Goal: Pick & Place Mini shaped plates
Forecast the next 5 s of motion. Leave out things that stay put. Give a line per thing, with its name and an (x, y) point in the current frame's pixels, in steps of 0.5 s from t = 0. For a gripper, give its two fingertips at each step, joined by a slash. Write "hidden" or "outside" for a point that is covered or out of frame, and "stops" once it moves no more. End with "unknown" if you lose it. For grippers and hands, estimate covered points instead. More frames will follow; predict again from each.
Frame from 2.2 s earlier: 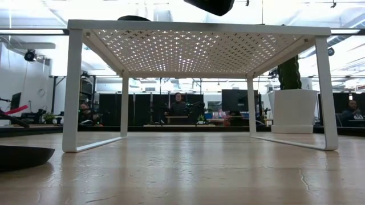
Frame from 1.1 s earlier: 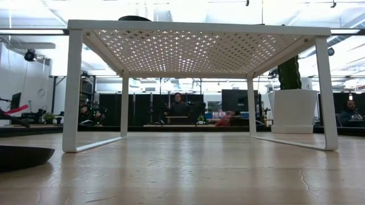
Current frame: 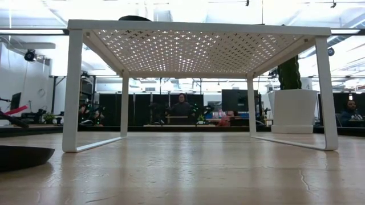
black mini plate: hidden hidden (16, 50) (17, 25) (69, 14) (133, 7) (131, 12) (131, 13) (131, 17) (131, 19) (131, 22)
robot's left gripper: outside outside outside outside outside outside outside (124, 0)/(124, 0) outside outside outside

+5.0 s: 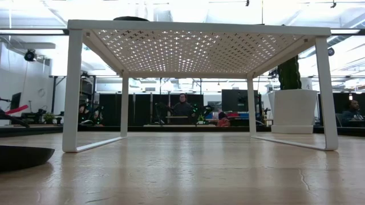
black leaf-shaped mini plate: (21, 158) (21, 158) (21, 158) (22, 158) (25, 158) (26, 160) (27, 159) (27, 158) (27, 158) (33, 158) (36, 158)
robot's left gripper: outside outside (17, 127)/outside (10, 129)/outside (13, 96)/outside (14, 94)/outside (79, 92)/(47, 115) outside outside outside outside

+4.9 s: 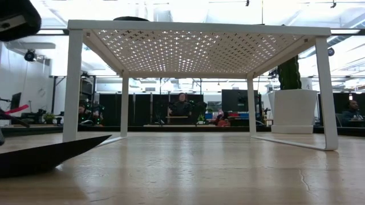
black leaf-shaped mini plate: (36, 158) (33, 157) (51, 89) hidden hidden (144, 8) (141, 13) (136, 18) (132, 19) (129, 20) (127, 20)
robot's left gripper: outside outside outside outside outside outside (139, 11)/(139, 11) (137, 12)/(137, 12) (138, 14)/(138, 14) (133, 20)/(134, 18) (137, 11)/(138, 0)

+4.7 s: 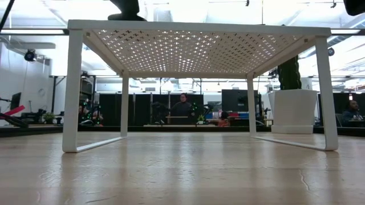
robot's left gripper: (136, 20)/(138, 15) outside outside outside outside outside outside outside outside outside outside

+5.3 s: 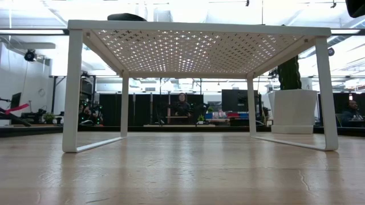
black mini plate: hidden hidden hidden hidden hidden hidden hidden (62, 1) (86, 2) (126, 5) (134, 11)
robot's left gripper: outside outside outside outside outside outside outside outside outside outside (119, 4)/(119, 4)

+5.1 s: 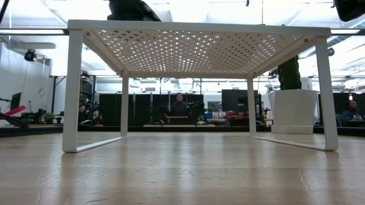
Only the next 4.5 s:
black mini plate: (133, 13) (128, 16) (125, 20) (129, 19) stops
robot's left gripper: (119, 5)/(119, 5) (119, 6)/(119, 6) (116, 23)/(116, 23) (122, 21)/(117, 20) (126, 19)/(116, 16) outside outside outside outside outside

